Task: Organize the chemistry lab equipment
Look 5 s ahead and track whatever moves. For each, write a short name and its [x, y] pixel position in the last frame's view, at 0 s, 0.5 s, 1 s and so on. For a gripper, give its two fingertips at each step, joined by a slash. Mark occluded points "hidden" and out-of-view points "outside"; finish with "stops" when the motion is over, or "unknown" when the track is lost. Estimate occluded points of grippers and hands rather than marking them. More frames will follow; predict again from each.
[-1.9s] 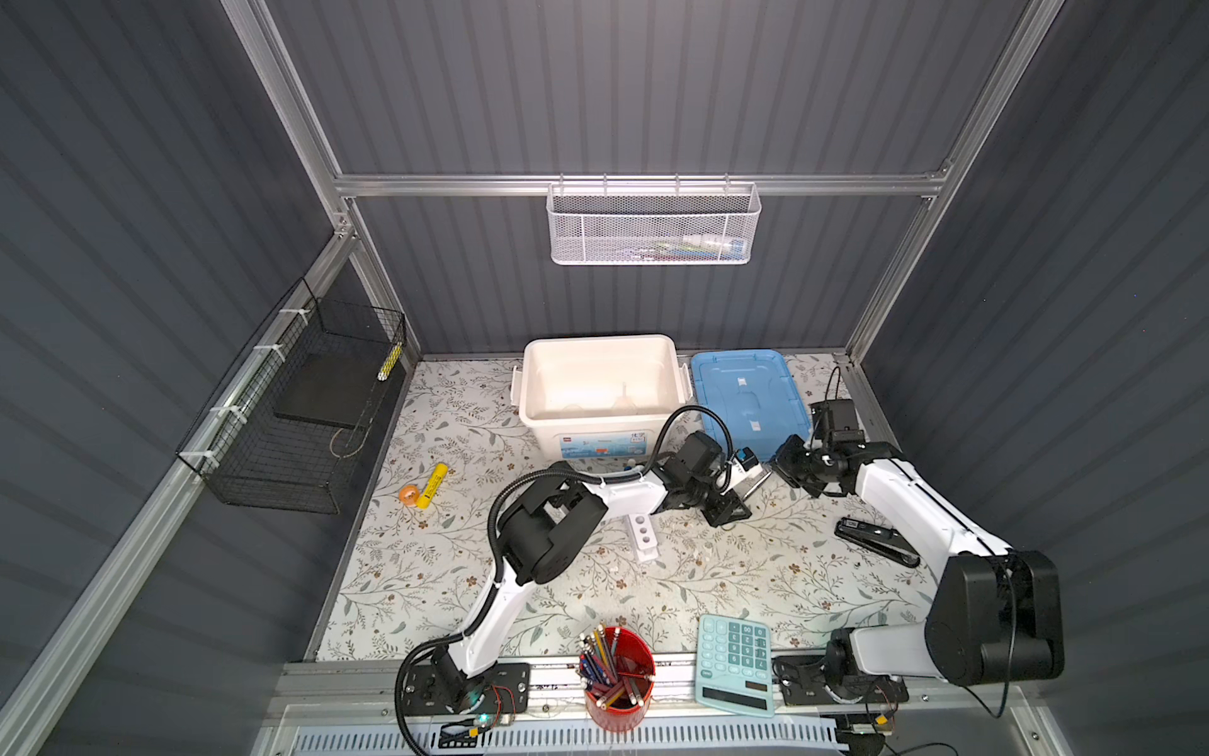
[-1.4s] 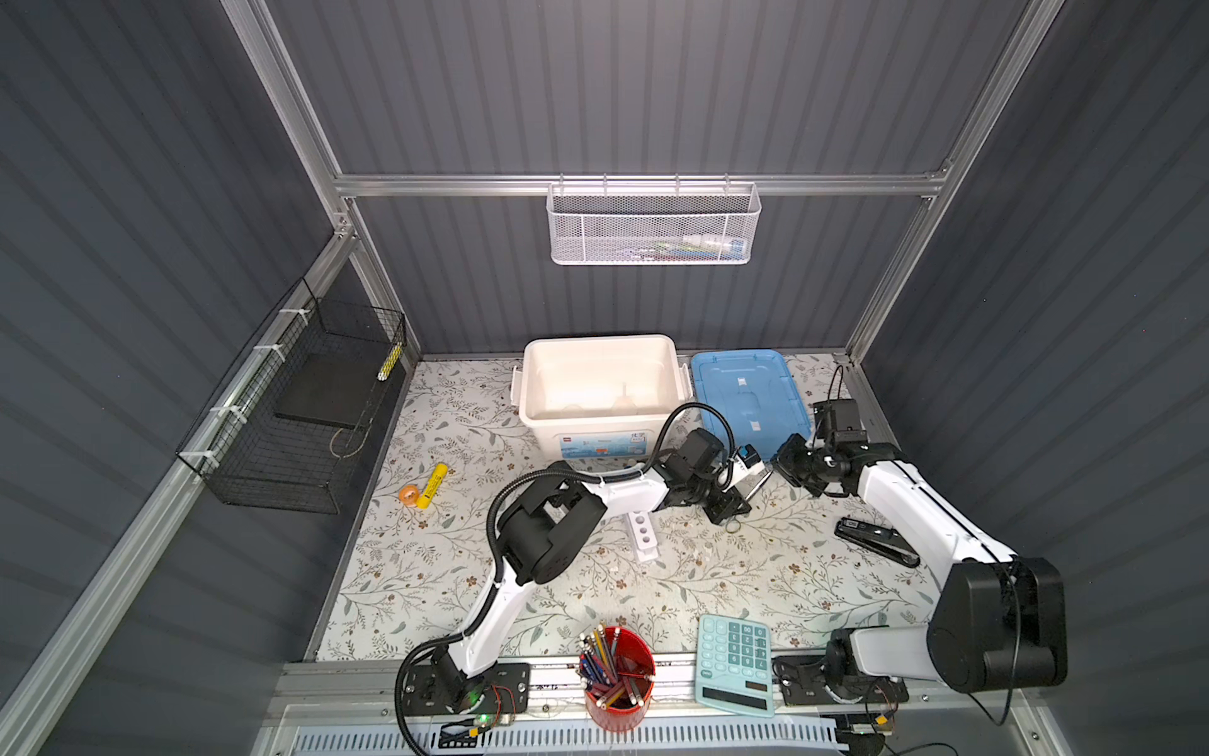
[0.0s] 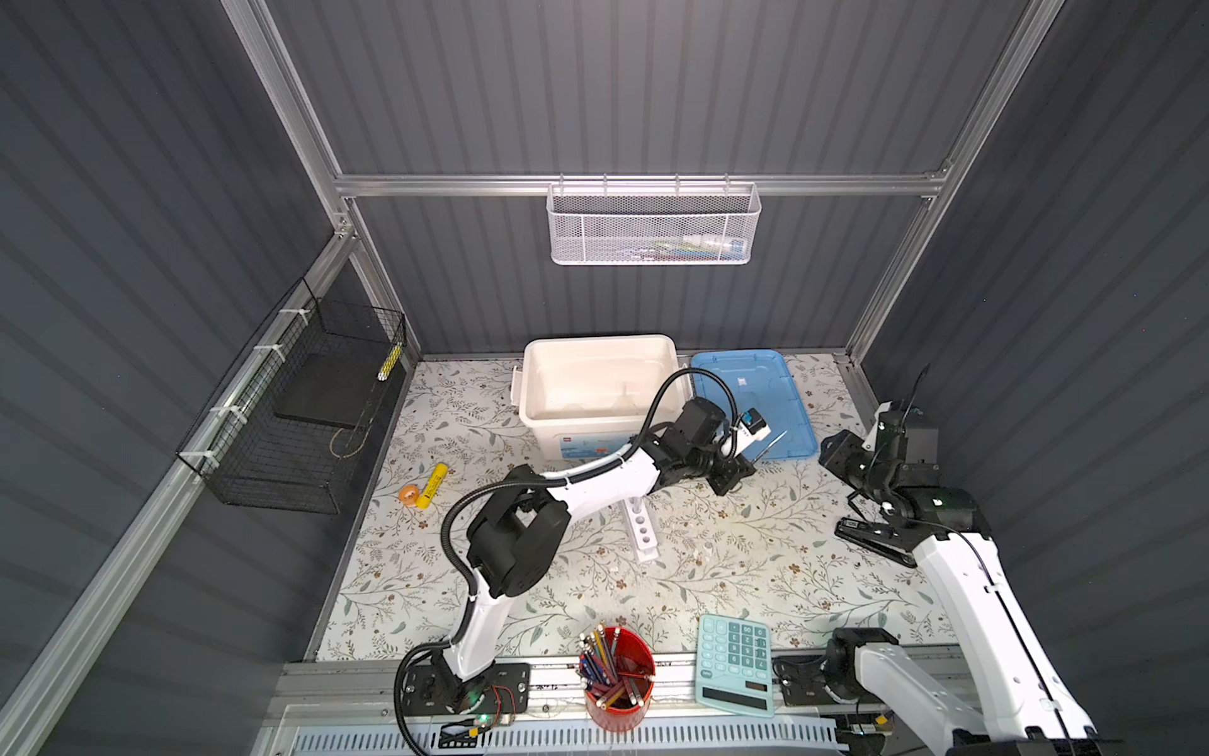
thin clear pipette: [763, 452] [748, 397] [656, 359] [610, 372] [610, 382] [610, 391] [606, 403] [604, 408] [604, 410] hidden hidden
robot's left gripper: [754, 469]/[755, 471] [732, 413]/[733, 415] [639, 365]/[640, 366] [594, 375]/[595, 376] [599, 386]/[599, 388] [598, 398]/[598, 400] [597, 412]/[597, 414] [598, 419]/[598, 420] [600, 421]/[600, 423] [602, 404]/[604, 423] [600, 367]/[606, 392]
robot's right gripper: [824, 442]/[844, 455] [821, 445]/[840, 458] [810, 446]/[829, 458] [803, 447]/[822, 460] [794, 456]/[811, 468] [793, 453]/[810, 466] [790, 453]/[807, 466] [786, 448]/[802, 461] [786, 448]/[802, 461] [787, 447]/[804, 460] [818, 439]/[839, 452]

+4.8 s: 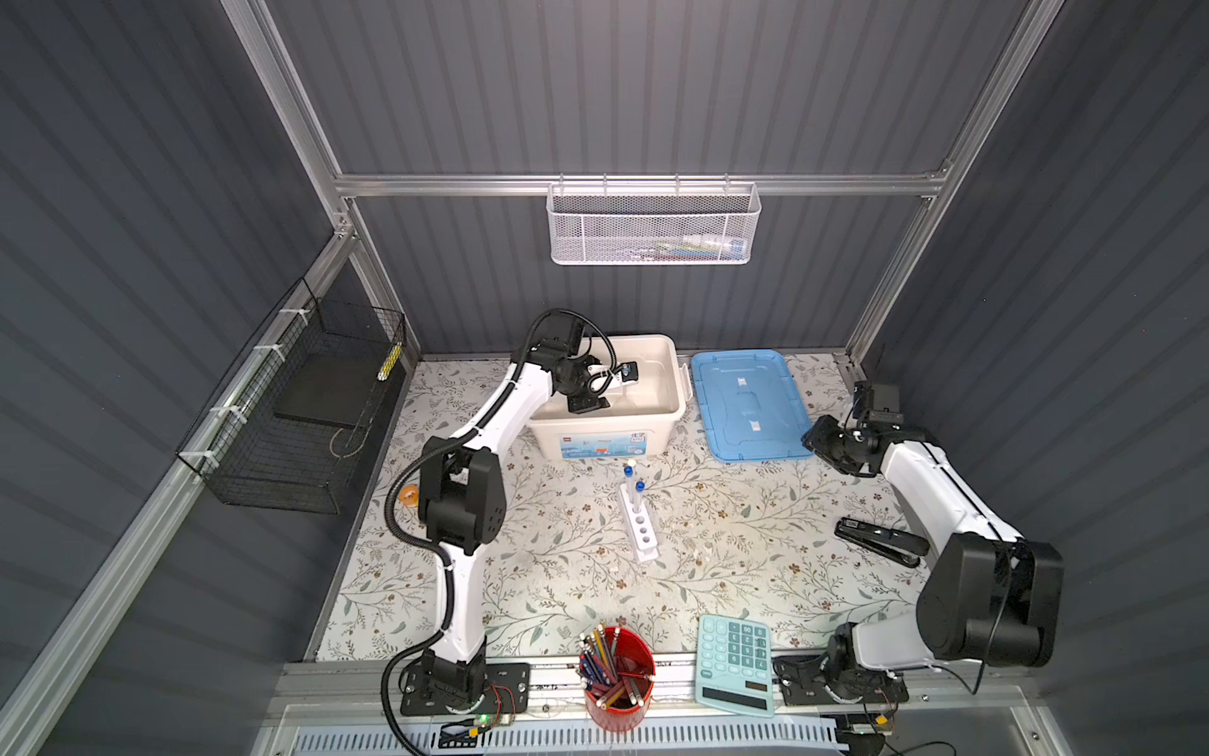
blue plastic lid: [752, 403] [752, 403] [752, 403] [752, 403] [752, 403] [752, 401] [753, 399] [761, 401] [780, 405] [796, 392] [787, 392]
robot's left gripper: [604, 383]/[607, 405] [574, 341]/[594, 376] [495, 352]/[547, 369] [488, 375]/[536, 377] [491, 371]/[539, 373] [491, 372]/[539, 375] [492, 373]/[540, 377] [498, 378]/[544, 382] [554, 382]/[594, 395] [619, 392]/[651, 410] [674, 398]/[700, 419]
robot's right gripper: [804, 438]/[823, 451] [821, 434]/[841, 443] [815, 418]/[832, 423] [810, 421]/[823, 424] [806, 420]/[818, 422] [798, 419]/[809, 420] [801, 420]/[801, 420] [817, 413]/[817, 413] [838, 425]/[838, 425] [866, 419]/[867, 419] [865, 424]/[865, 424]

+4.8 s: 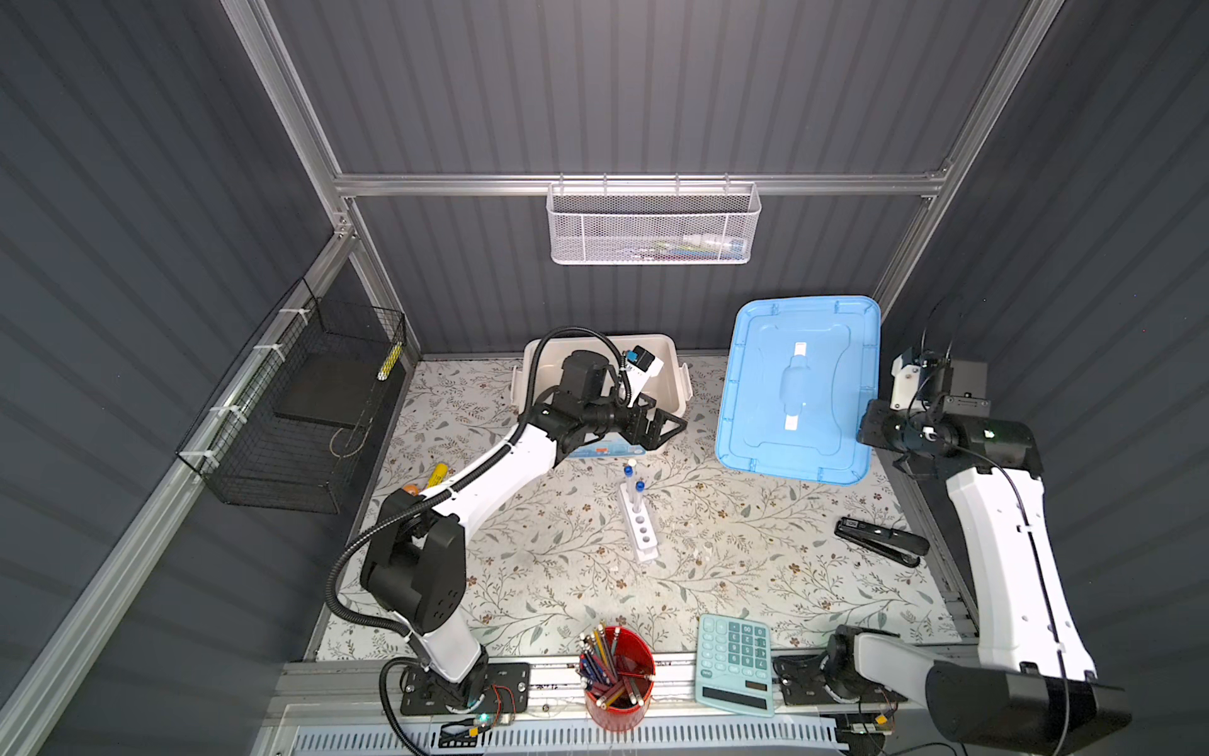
blue plastic lid: [797, 389] [771, 395] [758, 395] [755, 393] [752, 381] [750, 376] [740, 367] [733, 346] [725, 322] [720, 340] [718, 364]
robot's left gripper: [655, 402]/[683, 422] [691, 393]/[715, 413] [695, 390]/[718, 410] [705, 389]/[721, 406] [709, 392]/[719, 403] [710, 387]/[716, 394] [699, 381]/[706, 389] [659, 348]/[669, 358] [645, 331]/[652, 344] [654, 340]/[657, 353] [659, 359]/[661, 372]
robot's right gripper: [871, 422]/[871, 422] [847, 426]/[847, 426] [834, 425]/[834, 425] [833, 424]/[833, 424] [827, 415]/[827, 415] [810, 414]/[815, 415] [815, 396]/[847, 404] [826, 356]/[854, 370] [805, 324]/[806, 348] [794, 334]/[788, 361] [783, 336]/[777, 364]

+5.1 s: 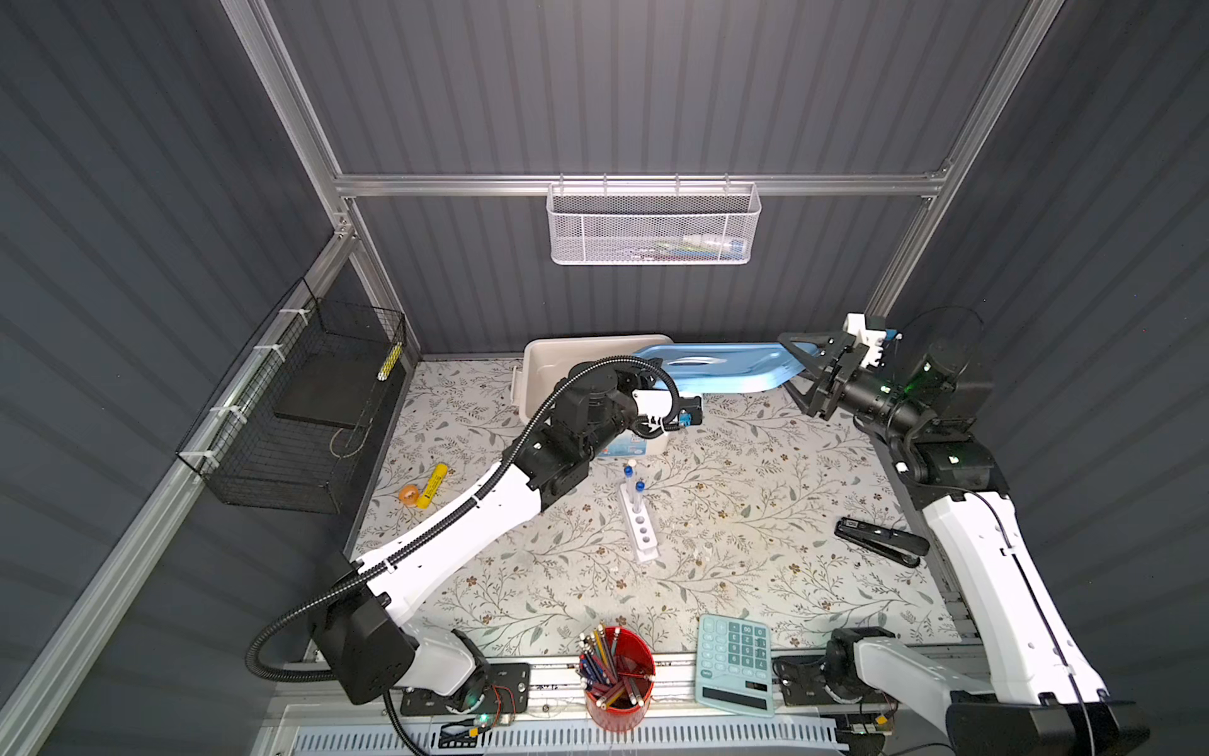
blue plastic lid: [718, 369] [703, 378] [691, 372] [691, 367] [714, 345] [716, 355] [695, 360] [661, 367] [633, 371] [609, 373] [604, 371]
robot's left gripper: [660, 360]/[662, 373] [663, 369]/[663, 381] [666, 370]/[663, 404] [667, 370]/[667, 411] [668, 372]/[676, 418] [573, 276]/[617, 314] [526, 320]/[558, 329] [525, 336]/[557, 343] [517, 341]/[550, 347] stops
robot's right gripper: [780, 338]/[774, 365] [760, 356]/[758, 377] [755, 365]/[754, 372] [755, 355]/[754, 360] [785, 335]/[784, 339] [784, 347]/[784, 350] [766, 346]/[765, 349] [699, 348]/[699, 351] [668, 348]/[668, 350] [659, 352]/[659, 354] [653, 352]/[653, 355]

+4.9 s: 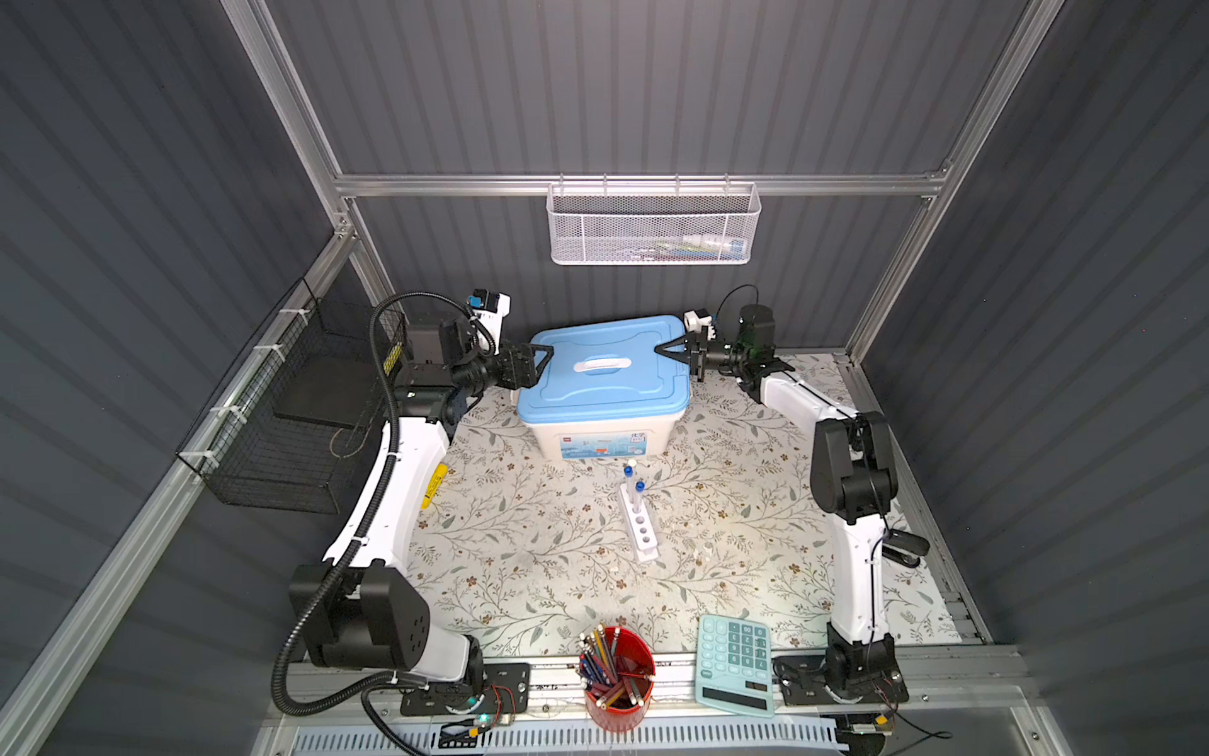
robot's left gripper: [516, 345]/[549, 350] [518, 348]/[551, 353] [520, 350]/[552, 355] [540, 358]/[572, 365] [547, 361]/[579, 369] [556, 366]/[587, 374] [568, 377]/[599, 385] [571, 375]/[604, 388] stops
robot's right gripper: [654, 352]/[654, 354] [652, 348]/[652, 351] [651, 355]/[652, 361] [657, 346]/[658, 359] [672, 347]/[673, 361] [698, 352]/[700, 367] [697, 365]/[709, 380] [687, 377]/[704, 389] [678, 378]/[696, 390] [674, 376]/[691, 387] [666, 376]/[682, 387]

